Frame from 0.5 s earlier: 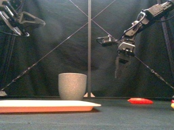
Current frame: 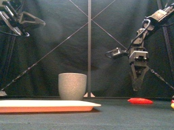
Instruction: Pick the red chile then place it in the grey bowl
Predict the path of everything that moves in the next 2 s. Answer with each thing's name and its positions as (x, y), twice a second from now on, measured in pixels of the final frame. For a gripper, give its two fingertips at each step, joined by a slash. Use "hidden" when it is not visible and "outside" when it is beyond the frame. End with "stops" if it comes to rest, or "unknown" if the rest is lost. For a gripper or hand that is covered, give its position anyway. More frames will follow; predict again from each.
red chile: (140, 101) (129, 94) (117, 87) (86, 71) hidden
robot's right gripper: (136, 83)/(134, 86) (138, 96)/(135, 96) (124, 91)/(124, 92) (76, 58)/(78, 60) (71, 56)/(76, 61)

